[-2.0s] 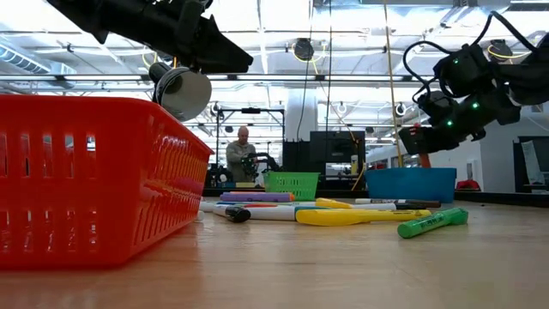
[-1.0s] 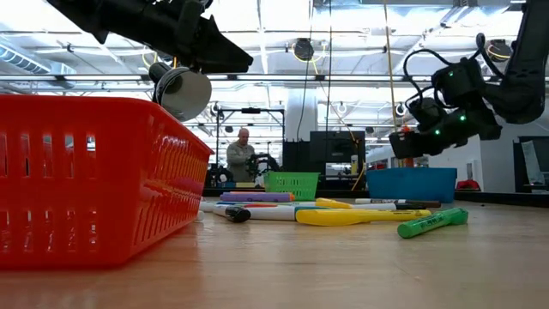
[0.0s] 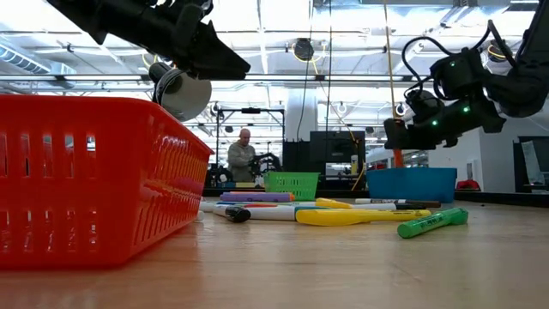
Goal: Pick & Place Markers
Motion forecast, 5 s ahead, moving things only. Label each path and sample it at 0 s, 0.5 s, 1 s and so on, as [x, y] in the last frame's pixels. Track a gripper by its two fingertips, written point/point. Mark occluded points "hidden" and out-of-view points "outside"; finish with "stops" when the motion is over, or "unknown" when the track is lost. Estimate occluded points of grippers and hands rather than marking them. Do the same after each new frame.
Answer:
purple highlighter: [255, 197] [255, 197] [255, 197] [256, 197] [259, 197] [261, 197] [260, 197] [265, 163] [274, 105] [283, 47] [290, 50]
robot's left gripper: [246, 76]/[250, 68] [246, 76]/[250, 68] [244, 82]/[247, 73] [242, 147]/[245, 148] [264, 184]/[263, 185] [255, 210]/[255, 213] [254, 214]/[254, 214] [262, 195]/[262, 195] [296, 71]/[294, 67] [288, 46]/[287, 42] [292, 54]/[292, 50]
robot's right gripper: [391, 145]/[402, 145] [378, 102]/[392, 106] [372, 89]/[381, 93] [371, 87]/[380, 92] [371, 87]/[380, 92] [371, 88]/[380, 93] [371, 89]/[380, 94] [371, 90]/[380, 95] [368, 86]/[374, 93] [328, 65]/[332, 75] [301, 33]/[302, 47]

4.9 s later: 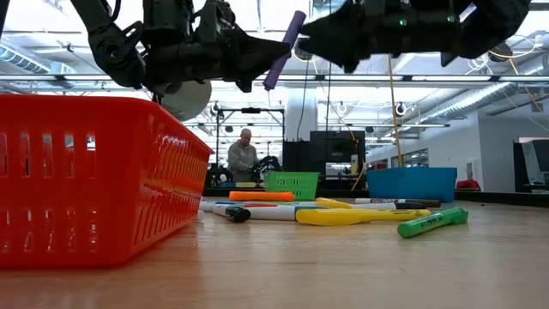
purple highlighter: [285, 51] [309, 46] [310, 50] [311, 53] [337, 76] [368, 104] [399, 132] hidden hidden hidden hidden
robot's left gripper: [290, 52]/[289, 48] [317, 41]/[317, 38] [316, 47]/[316, 44] [316, 49]/[316, 44] [294, 67]/[311, 62] [257, 93]/[273, 97] [246, 112]/[264, 117] [247, 112]/[264, 117] [246, 118]/[263, 123] [245, 186]/[254, 193] [245, 211]/[252, 215]
robot's right gripper: [302, 37]/[304, 51] [301, 30]/[302, 43] [302, 30]/[303, 39] [302, 37]/[303, 40] [308, 67]/[308, 68] [348, 99]/[350, 99] [395, 125]/[398, 125] [397, 128]/[407, 127] [388, 123]/[399, 124] [386, 121]/[396, 122] [384, 120]/[394, 122]

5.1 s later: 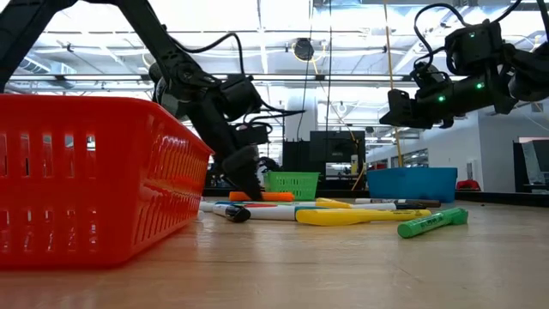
orange highlighter: [262, 197] [265, 197] [268, 172] [275, 82] [262, 21] [273, 24] [280, 28] [286, 31] [291, 33] [295, 37] [322, 66]
robot's left gripper: [244, 215]/[251, 219] [248, 218]/[250, 219] [254, 208]/[255, 209] [292, 68]/[291, 66] [268, 27]/[266, 22] [282, 27]/[280, 23] [283, 35]/[281, 31] [295, 34]/[293, 30] [297, 33]/[295, 28] [298, 61]/[300, 47] [270, 61]/[278, 48]
robot's right gripper: [384, 120]/[394, 122] [384, 120]/[394, 122] [384, 120]/[393, 122] [381, 121]/[389, 123] [354, 74]/[356, 81] [302, 27]/[300, 42] [284, 0]/[283, 18] [283, 10]/[283, 23] [282, 22]/[282, 24] [282, 31]/[282, 34] [304, 68]/[305, 68]

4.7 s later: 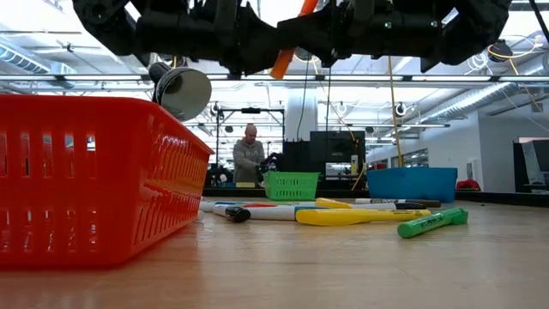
orange highlighter: [295, 38] [335, 81] [391, 128] [420, 153] hidden hidden hidden hidden hidden hidden hidden
grey marker with brown cap: [398, 203] [398, 203] [398, 203] [398, 203] [398, 203] [398, 203] [398, 203] [398, 203] [394, 203] [376, 180] [344, 121]
robot's left gripper: [293, 57]/[298, 42] [255, 72]/[266, 66] [232, 87]/[246, 89] [227, 91]/[240, 94] [227, 92]/[240, 95] [226, 92]/[240, 95] [239, 105]/[245, 104] [241, 107]/[245, 104] [241, 107]/[245, 104] [243, 104]/[247, 102] [266, 88]/[267, 82]
robot's right gripper: [282, 34]/[282, 36] [322, 82]/[324, 82] [386, 122]/[389, 122] [403, 135]/[411, 135] [401, 135]/[412, 135] [358, 105]/[361, 110] [374, 130]/[377, 133] [398, 183]/[400, 182] [411, 214]/[411, 211] [399, 200]/[399, 200] [347, 119]/[347, 119]

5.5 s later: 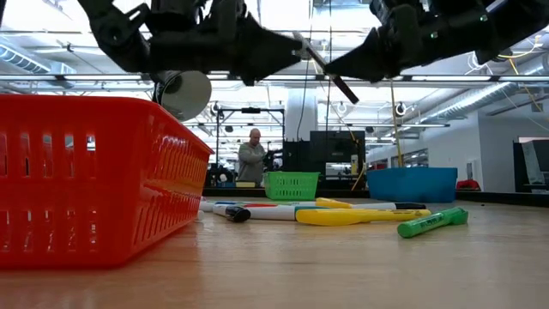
grey marker with brown cap: [326, 68] [321, 60] [314, 57] [296, 70] [286, 110] [291, 147] [293, 167] hidden hidden hidden hidden
robot's left gripper: [301, 58]/[301, 45] [331, 49]/[334, 33] [332, 41]/[333, 39] [308, 43]/[309, 42] [291, 96]/[292, 94] [291, 160]/[293, 160] [296, 156]/[303, 153] [286, 99]/[293, 93] [260, 51]/[261, 44] [208, 43]/[205, 34] [203, 46]/[199, 37]
robot's right gripper: [328, 71]/[328, 72] [322, 63]/[322, 64] [322, 61]/[322, 61] [325, 77]/[328, 80] [333, 55]/[336, 58] [342, 62]/[346, 64] [342, 62]/[346, 64] [342, 62]/[346, 65] [346, 63]/[345, 68] [342, 72]/[336, 78] [292, 159]/[288, 154]

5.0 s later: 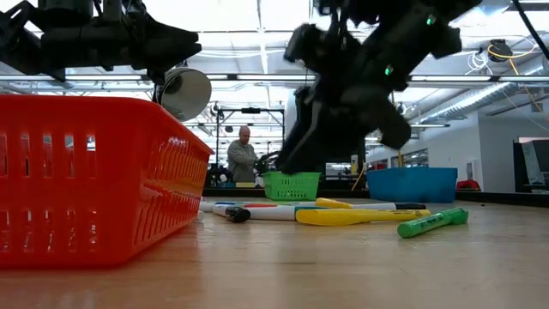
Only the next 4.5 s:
light green marker: hidden hidden hidden hidden [297, 201] [307, 135] [310, 39] [316, 33] [321, 31] [325, 37]
white marker with black cap: [231, 212] [231, 212] [228, 213] [228, 213] [217, 215] stops
robot's left gripper: [203, 46]/[199, 37] [203, 48]/[200, 39] [203, 51]/[200, 42] [203, 52]/[200, 44] [203, 53]/[200, 44] [203, 54]/[200, 45] [223, 34]/[218, 24] [310, 32]/[316, 16] [322, 30]/[327, 14] [344, 12]/[345, 10]
robot's right gripper: [292, 159]/[288, 154] [311, 187]/[307, 183] [338, 194]/[333, 191] [351, 203]/[346, 199] [362, 217]/[361, 216] [341, 134]/[341, 134] [327, 65]/[328, 65] [330, 56]/[330, 56] stops

